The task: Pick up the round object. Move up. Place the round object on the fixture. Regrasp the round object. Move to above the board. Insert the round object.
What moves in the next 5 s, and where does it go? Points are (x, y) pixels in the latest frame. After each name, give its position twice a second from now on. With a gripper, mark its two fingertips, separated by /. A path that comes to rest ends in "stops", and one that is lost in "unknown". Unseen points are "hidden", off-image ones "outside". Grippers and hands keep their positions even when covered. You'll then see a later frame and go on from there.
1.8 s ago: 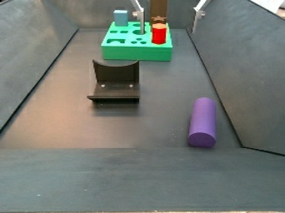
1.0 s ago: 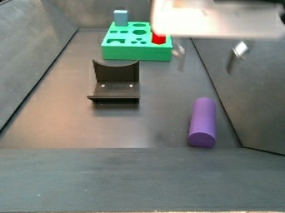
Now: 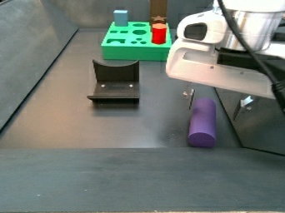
purple cylinder: (203, 123) (203, 123) (200, 120) (197, 118) (198, 110) (201, 97) (206, 79) (214, 55) (193, 53) (165, 57) (144, 55)
gripper: (191, 108)/(231, 117) (180, 108)/(217, 118) (189, 113)/(205, 117) (190, 110)/(206, 114) (190, 105)/(206, 109) (192, 90)/(210, 94) (196, 72)/(216, 76) (203, 49)/(225, 53) (179, 49)/(197, 51) (155, 54)/(170, 55) (135, 56)/(150, 57)

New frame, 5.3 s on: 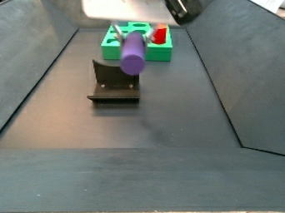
purple cylinder: (134, 53) (116, 32) (114, 25) (115, 32) (117, 54) (116, 72) (116, 74) stops
gripper: (124, 49)/(140, 50) (105, 23)/(122, 24) (106, 20)/(123, 20) (106, 19)/(123, 20) (108, 45)/(123, 45) (107, 68)/(122, 67) (107, 68)/(121, 68) (96, 57)/(129, 57) (91, 32)/(128, 32) (92, 7)/(129, 5) (93, 7)/(130, 4)

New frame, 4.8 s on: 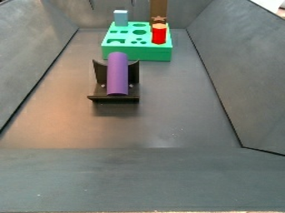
purple cylinder: (118, 74) (118, 74) (118, 74) (118, 74) (118, 74) (118, 74) (118, 74) (118, 74) (118, 74) (115, 70) (110, 53)
gripper: (94, 6)/(130, 4) (93, 9)/(130, 5) (93, 10)/(131, 6) (93, 8)/(132, 5) (93, 6)/(133, 4) (93, 10)/(133, 7) (100, 41)/(135, 37) (102, 64)/(135, 61) (101, 72)/(133, 70) (110, 71)/(124, 70) (104, 52)/(120, 51)

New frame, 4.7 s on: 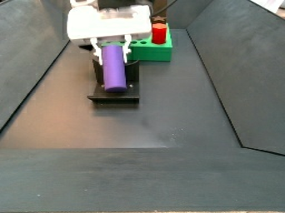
purple cylinder: (114, 68) (108, 42) (105, 27) hidden hidden hidden hidden hidden hidden hidden hidden
gripper: (107, 66)/(122, 64) (102, 44)/(118, 42) (93, 13)/(112, 11) outside outside outside outside outside outside outside outside

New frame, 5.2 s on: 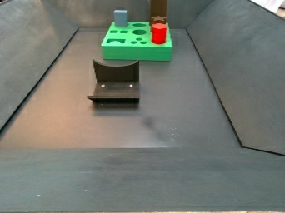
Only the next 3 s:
purple cylinder: hidden hidden (136, 1) (137, 7) (137, 14) (136, 21) (136, 26)
gripper: outside outside outside (131, 1)/(142, 1) (134, 12)/(144, 12) (133, 14)/(143, 14) (130, 25)/(140, 25)

